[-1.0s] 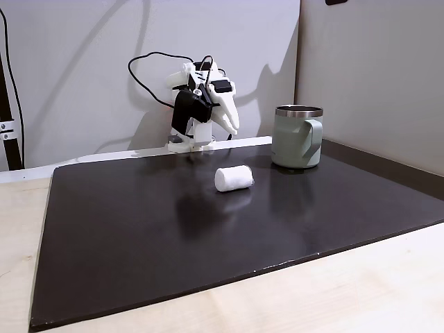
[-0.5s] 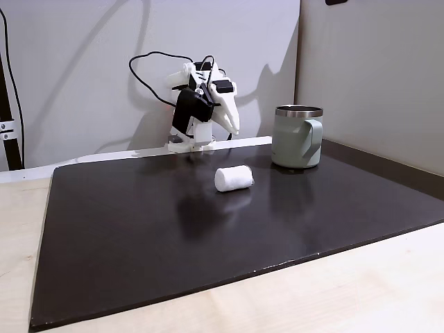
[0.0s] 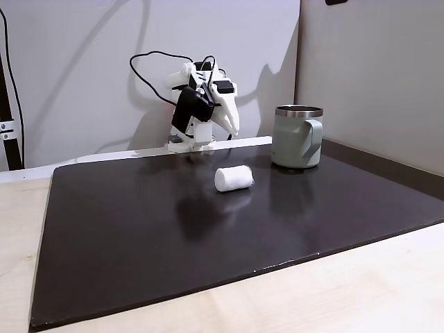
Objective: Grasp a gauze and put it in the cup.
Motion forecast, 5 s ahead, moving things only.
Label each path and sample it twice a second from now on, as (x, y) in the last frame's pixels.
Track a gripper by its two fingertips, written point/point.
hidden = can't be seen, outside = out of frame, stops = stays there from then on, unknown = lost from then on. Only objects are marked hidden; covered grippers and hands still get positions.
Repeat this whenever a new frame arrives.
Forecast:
white gauze roll: (234, 178) (234, 178) (234, 178) (234, 178) (233, 178) (232, 178) (238, 147) (245, 108) (261, 74) (290, 72) (289, 85)
white robot gripper: (236, 135)/(238, 130) (220, 117)/(225, 108) (214, 126)/(225, 116) (217, 156)/(232, 151) (222, 172)/(235, 173) (225, 178)/(236, 183) (232, 148)/(242, 153) (240, 110)/(249, 114) (255, 77)/(266, 80) (282, 77)/(299, 77) (282, 91)/(298, 91)

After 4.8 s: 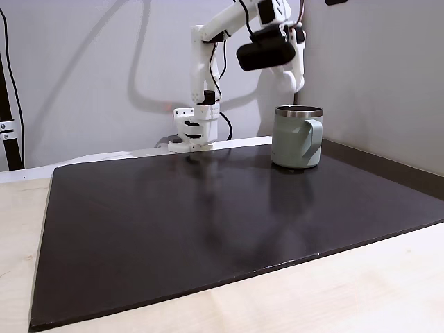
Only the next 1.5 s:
white gauze roll: (289, 81) (287, 90) hidden hidden
white robot gripper: (282, 87)/(299, 87) (281, 97)/(296, 97) (283, 102)/(304, 99) (286, 101)/(315, 93)

